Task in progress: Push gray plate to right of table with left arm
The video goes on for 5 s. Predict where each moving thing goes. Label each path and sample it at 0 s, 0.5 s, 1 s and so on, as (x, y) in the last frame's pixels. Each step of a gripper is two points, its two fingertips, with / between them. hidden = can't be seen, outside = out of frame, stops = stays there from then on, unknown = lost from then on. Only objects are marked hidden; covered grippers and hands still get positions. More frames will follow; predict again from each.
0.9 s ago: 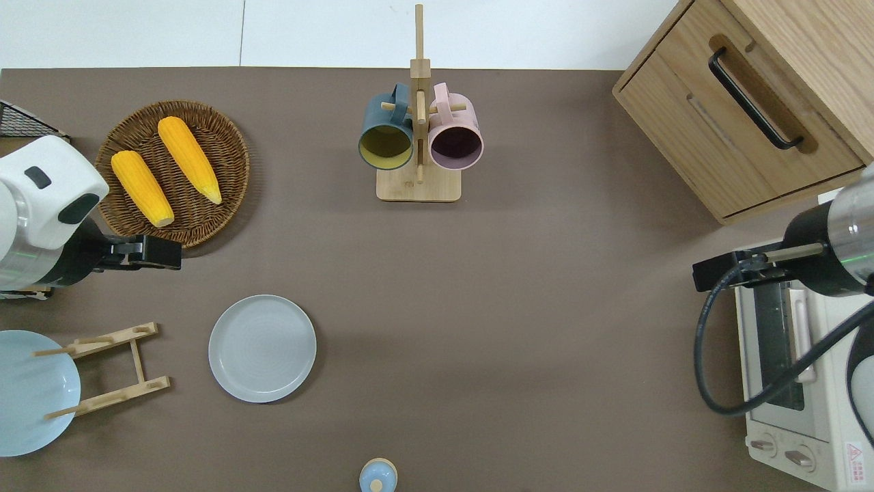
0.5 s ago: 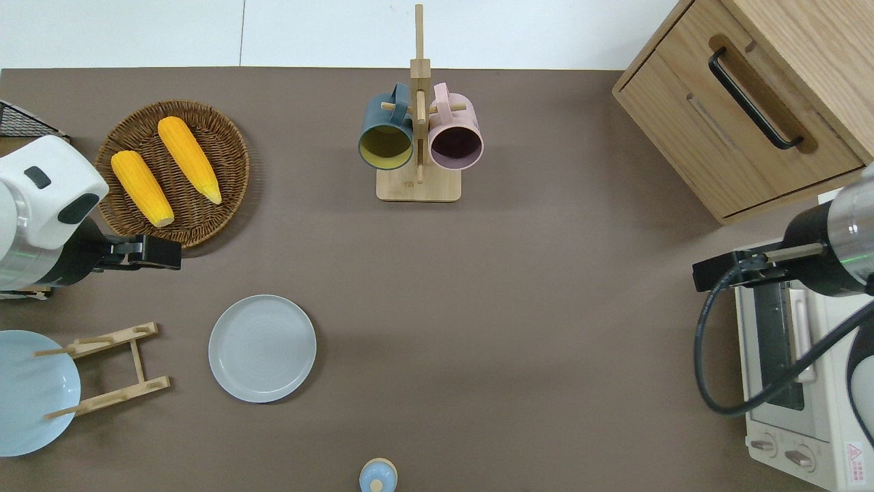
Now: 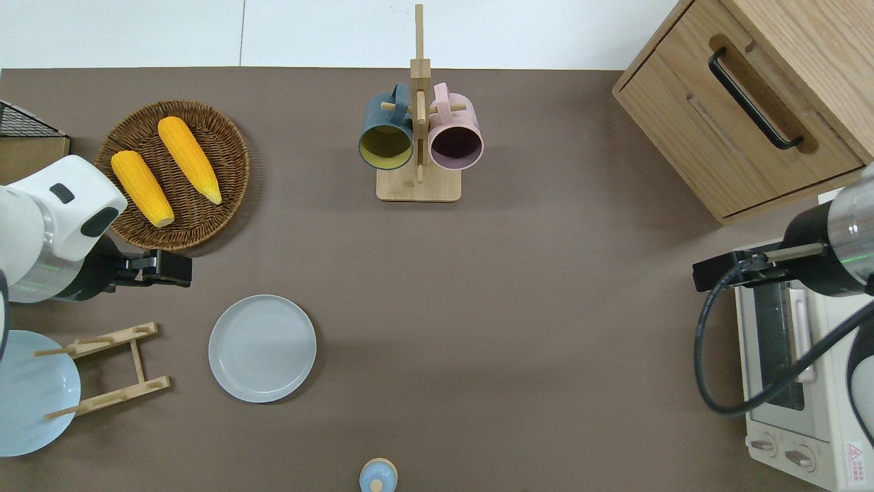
gray plate: (262, 348) (262, 348) (262, 348) (262, 348) (262, 348) (262, 348) (261, 352) (283, 350) (323, 342) (362, 335) (416, 327)
robot's left gripper: (186, 280)/(117, 286) (199, 315)/(136, 318) (215, 342)/(158, 344) (227, 357)/(175, 358) (232, 360)/(182, 361) (236, 360)/(188, 362) (226, 360)/(204, 361) (218, 359)/(214, 359) (250, 356)/(249, 356) (311, 345)/(309, 345) (366, 337)/(365, 338)

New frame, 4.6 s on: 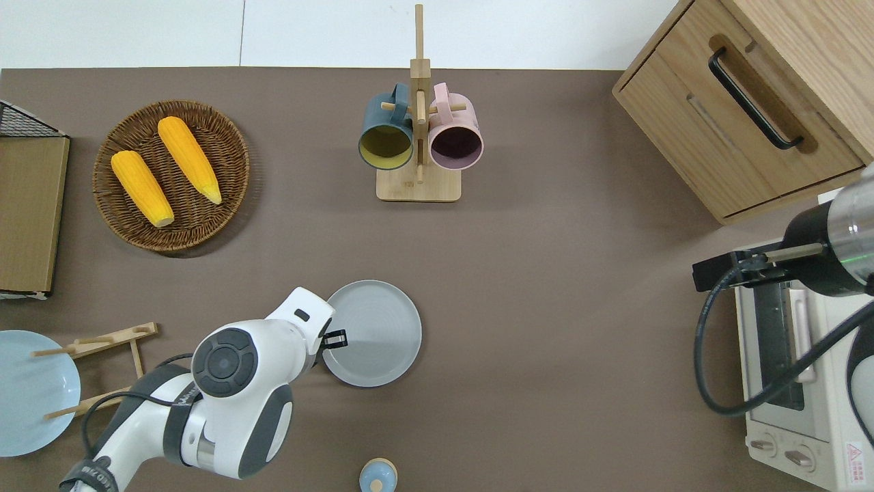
gray plate: (370, 333) (428, 326) (485, 318) (521, 312) (535, 311) stops
robot's left gripper: (321, 343)/(319, 343) (378, 336)/(377, 336) (440, 331)/(438, 331) (476, 328)/(474, 328) (493, 327)/(491, 328) (514, 322)/(484, 331) (497, 304)/(451, 319) (446, 304)/(394, 313) (377, 304)/(321, 308) (278, 282)/(215, 283) (215, 270)/(145, 268)

